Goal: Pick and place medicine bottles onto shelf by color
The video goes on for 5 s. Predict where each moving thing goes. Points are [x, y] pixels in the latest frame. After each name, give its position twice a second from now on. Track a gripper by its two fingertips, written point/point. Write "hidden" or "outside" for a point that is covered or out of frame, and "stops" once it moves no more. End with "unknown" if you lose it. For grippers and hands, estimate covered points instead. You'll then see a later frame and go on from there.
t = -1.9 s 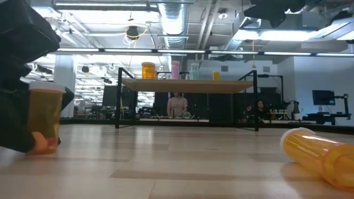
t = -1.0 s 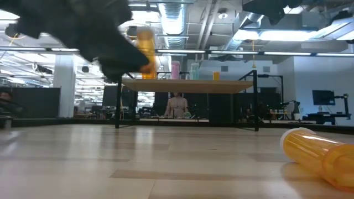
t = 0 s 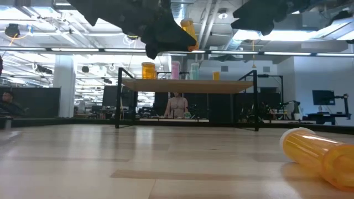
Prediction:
small amber pill bottle: [189, 34] [189, 37] [189, 36] [191, 32] [190, 33] [187, 40] [187, 40] [187, 40] [187, 41] stops
robot's left gripper: [192, 48]/[194, 45] [192, 51]/[193, 47] [191, 50]/[193, 47] [191, 49]/[193, 46] [193, 46]/[195, 42] [188, 54]/[190, 50] [188, 53]/[190, 49] [188, 54]/[190, 50] [188, 54]/[190, 50] [187, 55]/[189, 51] [184, 60]/[189, 53]
robot's right gripper: [233, 13]/[232, 25] outside/[227, 12] [219, 10]/[217, 22] [210, 2]/[207, 15] outside/[197, 10] [198, 11]/[195, 27] [187, 17]/[185, 33] [180, 25]/[179, 41] [181, 28]/[180, 41] [182, 31]/[181, 40] [182, 34]/[181, 42]

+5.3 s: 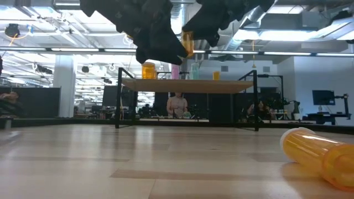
small amber pill bottle: [188, 41] [209, 36] [225, 46] [224, 65] [218, 73] stops
robot's left gripper: [182, 62]/[187, 56] [178, 59]/[182, 53] [181, 55]/[185, 49] [185, 25]/[188, 17] [173, 19]/[175, 9] stops
robot's right gripper: [183, 30]/[183, 38] [205, 19]/[204, 27] [222, 34]/[222, 40] [220, 57]/[223, 61] [213, 66]/[216, 69] [215, 67]/[218, 70] stops

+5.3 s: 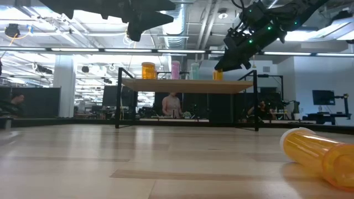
robot's left gripper: [173, 18]/[175, 8] [173, 18]/[175, 8] [174, 18]/[175, 7] [174, 18]/[175, 7] [173, 19]/[175, 8] [173, 20]/[175, 9] [173, 22]/[174, 11] [174, 25]/[176, 13] [177, 34]/[179, 23] [178, 37]/[180, 26] [177, 37]/[180, 27]
robot's right gripper: [214, 68]/[218, 71] [213, 79]/[217, 81] [213, 80]/[217, 82] [213, 75]/[217, 78] [215, 74]/[221, 79] [230, 51]/[235, 57] [260, 19]/[251, 38] [306, 19]/[278, 45] [294, 54]/[264, 73] [295, 111]/[255, 123] [307, 117]/[262, 131]

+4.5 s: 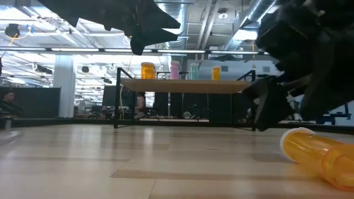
amber pill bottle with white cap: [322, 158] [322, 158] [322, 158] [313, 157] [303, 156] [297, 149] [294, 138] [260, 99] [232, 71] [222, 64] [212, 58]
robot's left gripper: [178, 37]/[180, 26] [177, 37]/[180, 27] [177, 38]/[179, 28] [177, 39]/[179, 29] [176, 40]/[179, 31] [176, 40]/[179, 31] [176, 39]/[179, 30] [177, 34]/[178, 23] [194, 32]/[194, 17] [202, 52]/[204, 39] [199, 57]/[203, 48]
robot's right gripper: [295, 111]/[255, 123] [307, 117]/[262, 131] [343, 79]/[272, 104] [338, 140]/[263, 153] [338, 155]/[269, 167] [327, 172]/[284, 176] [319, 147]/[285, 156] [272, 96]/[258, 104] [237, 65]/[231, 73] [231, 67]/[226, 73] [217, 54]/[214, 61]

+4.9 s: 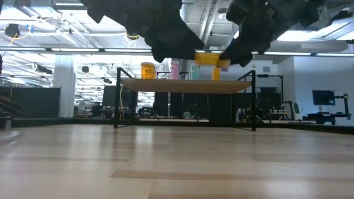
amber pill bottle with white cap: [213, 59] [209, 54] [210, 52] [210, 51] [212, 40] [216, 24] [216, 21] [215, 19] [215, 17] stops
robot's left gripper: [200, 56]/[203, 46] [199, 58]/[203, 49] [200, 56]/[201, 52] [200, 54]/[201, 51] [205, 46]/[205, 42] [208, 31]/[209, 26] [209, 22]/[209, 16] stops
robot's right gripper: [222, 61]/[219, 68] [215, 51]/[213, 59] [216, 50]/[213, 58] [220, 45]/[215, 55] [238, 17]/[230, 29] outside/[247, 6] outside/[249, 3] [248, 4]/[240, 15] stops

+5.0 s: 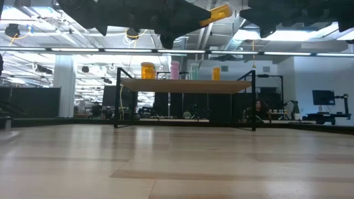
robot's right gripper: [248, 3]/[240, 14] [248, 4]/[240, 15] [246, 7]/[239, 17] [244, 9]/[238, 19] [244, 9]/[238, 19] [244, 9]/[238, 19] [241, 5]/[232, 22] [227, 8]/[220, 28] [224, 4]/[218, 24] [224, 7]/[218, 23] [224, 5]/[220, 16]

